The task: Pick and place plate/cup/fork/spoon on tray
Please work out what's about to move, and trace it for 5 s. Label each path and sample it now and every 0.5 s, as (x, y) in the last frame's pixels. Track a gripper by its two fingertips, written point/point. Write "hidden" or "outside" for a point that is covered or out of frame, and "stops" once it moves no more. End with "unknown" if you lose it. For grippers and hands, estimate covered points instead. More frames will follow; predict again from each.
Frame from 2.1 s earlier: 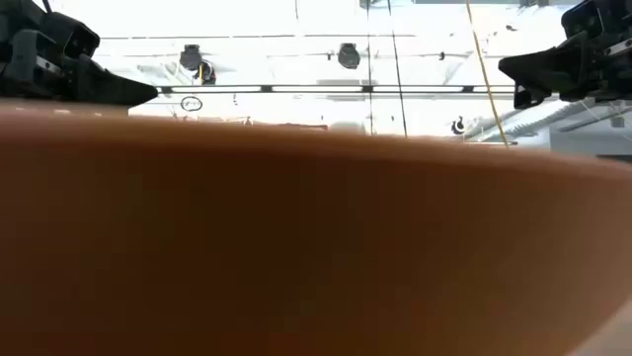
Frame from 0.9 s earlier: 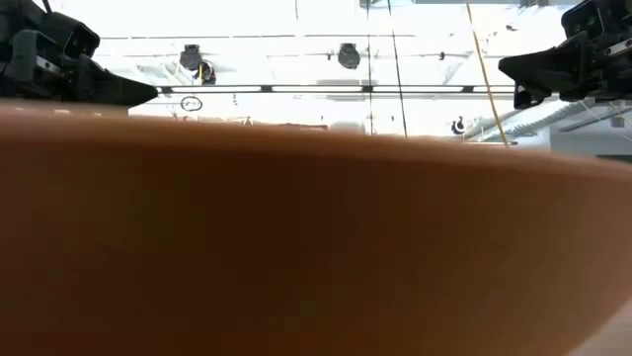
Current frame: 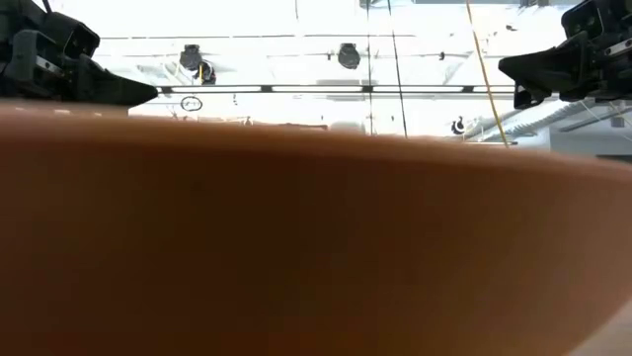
robot's left gripper: (156, 91)/(154, 90) (156, 92)/(154, 90) (156, 92)/(154, 90) (156, 91)/(154, 90) (156, 91)/(154, 90) (159, 95)/(158, 94) (161, 91)/(160, 89) (161, 91)/(159, 90) (161, 68)/(159, 67) (180, 60)/(179, 58) (203, 63)/(203, 62)
robot's right gripper: (504, 73)/(504, 73) (504, 73)/(504, 73) (504, 73)/(504, 73) (504, 73)/(504, 73) (505, 40)/(505, 40) outside outside outside (390, 36)/(390, 36) (388, 38)/(388, 38) (394, 57)/(394, 57)

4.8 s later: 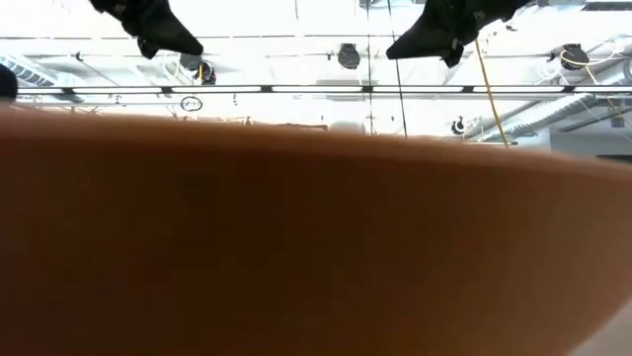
faceted translucent orange cup: hidden hidden hidden hidden hidden hidden hidden (195, 134) (203, 118) (218, 125) (209, 163)
robot's left gripper: (202, 53)/(202, 52) (192, 80)/(195, 78) (180, 118)/(189, 120) (179, 138)/(188, 143) (178, 144)/(182, 146) (175, 153)/(177, 154) (176, 152)/(176, 152) (190, 109)/(190, 109) (202, 84)/(202, 84) (214, 94)/(214, 93) (210, 129)/(210, 128)

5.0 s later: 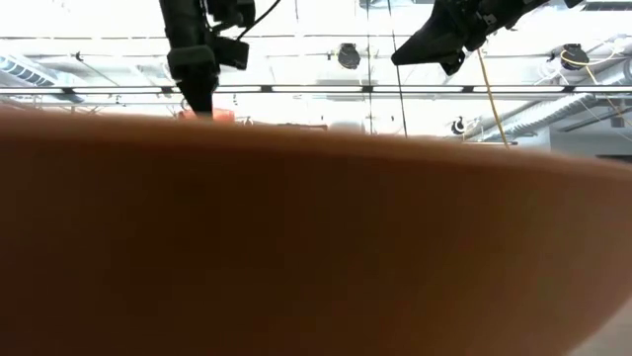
robot's left gripper: (210, 129)/(210, 128) (208, 137)/(208, 137) (217, 152)/(217, 152) (216, 157)/(216, 158) (216, 158)/(216, 158) (216, 156)/(215, 157) (209, 147)/(209, 147) (211, 147)/(210, 147) (210, 147)/(210, 148) (209, 121)/(210, 121) (201, 58)/(203, 53)
robot's right gripper: (397, 58)/(397, 58) (397, 58)/(397, 58) (397, 58)/(397, 58) (398, 59)/(398, 59) (398, 58)/(398, 58) (398, 58)/(398, 58) (398, 58)/(398, 58) (398, 58)/(398, 58) (398, 58)/(398, 58) (398, 58)/(398, 58) (405, 47)/(405, 48)

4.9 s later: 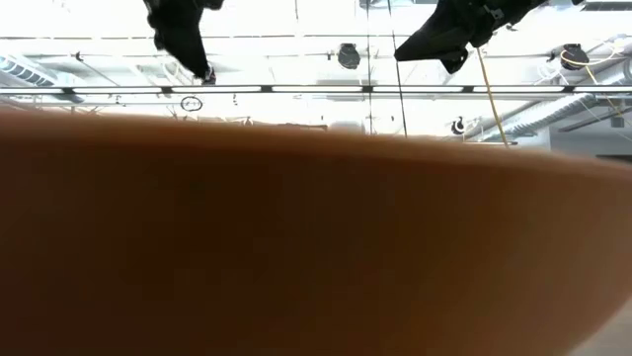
orange plate: (276, 247) (276, 247) (276, 247) (276, 247) (276, 247) (272, 204) (265, 149) (289, 87) (355, 12) (422, 13) (438, 16)
robot's left gripper: (202, 73)/(205, 67) (212, 16)/(210, 5) (236, 2)/outside (243, 15)/(243, 0) (247, 20)/(247, 7) (253, 30)/(254, 19) (253, 30)/(254, 19) (250, 34)/(251, 24) (246, 40)/(247, 31) (244, 83)/(248, 77) (266, 163)/(269, 162)
robot's right gripper: (401, 54)/(401, 54) (442, 42)/(428, 58) outside/(553, 83) outside/(514, 150) (618, 199)/(506, 178) (580, 232)/(547, 221) (563, 220)/(563, 220) (569, 172)/(569, 172) outside outside outside

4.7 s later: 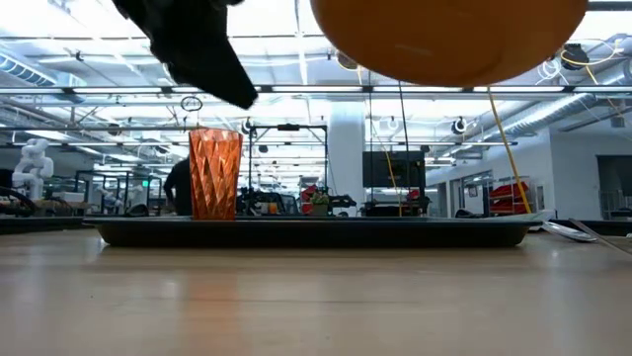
orange plate: (448, 14) (431, 18) (413, 22) (402, 29) (376, 49) (337, 112) (306, 186) (297, 210) (295, 210) (292, 209) (291, 214)
robot's left gripper: (254, 108)/(258, 104) (264, 195)/(266, 196) (255, 218)/(255, 222) (243, 219)/(238, 225) (236, 211)/(228, 217) (196, 126)/(183, 116) (162, 91)/(142, 78) (170, 89)/(154, 77) (174, 87)/(159, 75) (179, 89)/(165, 78) (187, 90)/(174, 81)
robot's right gripper: outside (536, 1)/(536, 1) (508, 3)/(508, 3) outside (470, 9)/(470, 9) (402, 104)/(402, 104) (363, 189)/(363, 189) (364, 205)/(364, 205) (354, 197)/(352, 196) (353, 198)/(352, 197) (357, 199)/(348, 192)

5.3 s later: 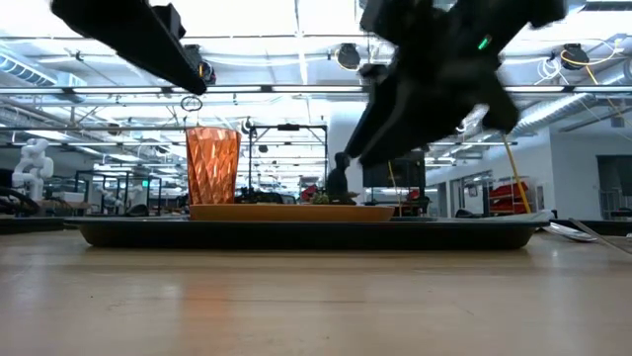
metal fork: (620, 248) (620, 248) (620, 248) (620, 248) (620, 248) (619, 246) (618, 244) (617, 242) (556, 218) (495, 194) (434, 170)
robot's left gripper: (209, 92)/(198, 84) (246, 85)/(239, 75) (240, 32)/(231, 6) outside outside outside outside outside outside outside outside
robot's right gripper: (370, 158)/(359, 151) (459, 116)/(450, 121) outside/(610, 114) outside outside outside outside outside (626, 156)/(625, 156) (465, 157)/(465, 157) (403, 154)/(403, 155)

